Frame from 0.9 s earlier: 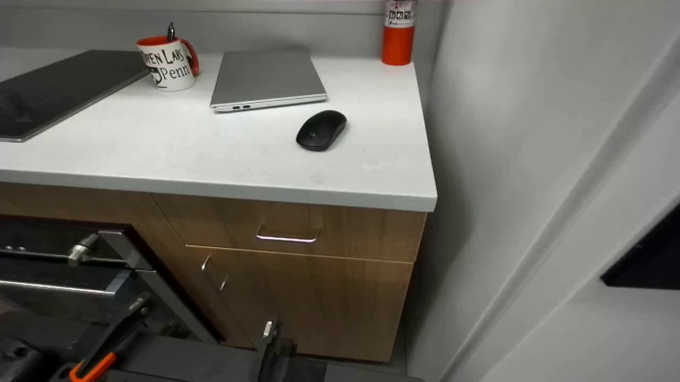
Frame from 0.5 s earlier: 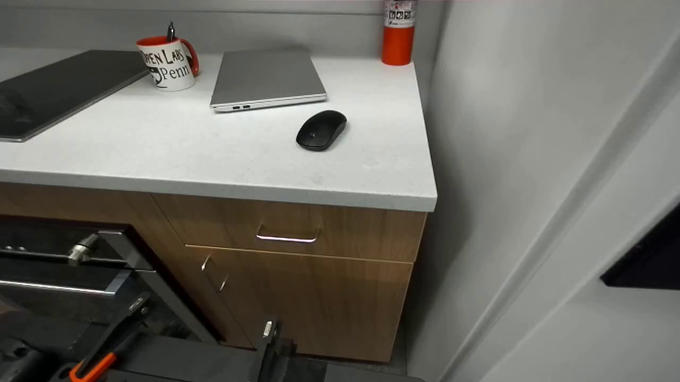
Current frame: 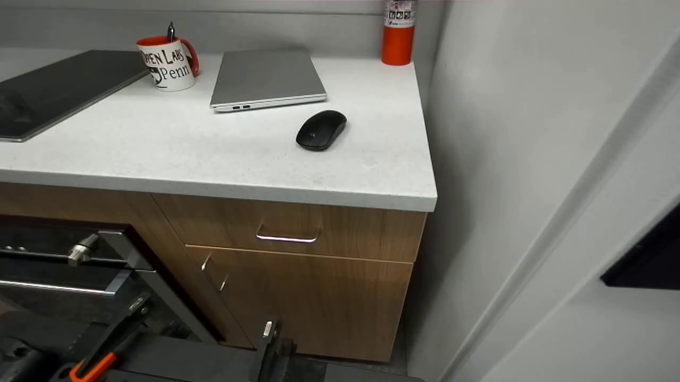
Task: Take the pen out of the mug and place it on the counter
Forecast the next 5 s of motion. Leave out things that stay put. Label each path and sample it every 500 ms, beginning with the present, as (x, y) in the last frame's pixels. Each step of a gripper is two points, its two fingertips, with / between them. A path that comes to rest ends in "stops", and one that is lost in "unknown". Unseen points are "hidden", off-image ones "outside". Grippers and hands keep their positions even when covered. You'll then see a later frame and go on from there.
gripper: outside outside outside outside outside outside (178, 19)/(130, 3) (173, 24)/(125, 7) (175, 32)/(129, 17) (186, 37)/(143, 25) (187, 30)/(148, 21)

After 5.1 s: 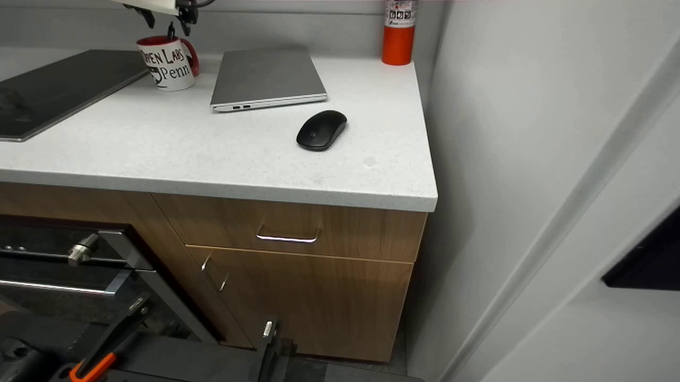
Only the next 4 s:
black pen: (170, 53) (170, 52) (165, 41) (154, 21) (141, 30) (140, 63) (145, 108) (145, 117) (140, 116)
gripper: (185, 31)/(153, 24) (173, 28)/(169, 27) (169, 19)/(169, 19) outside outside (161, 43)/(161, 43) (164, 81)/(164, 81) (190, 83)/(168, 75) (203, 69)/(159, 52)

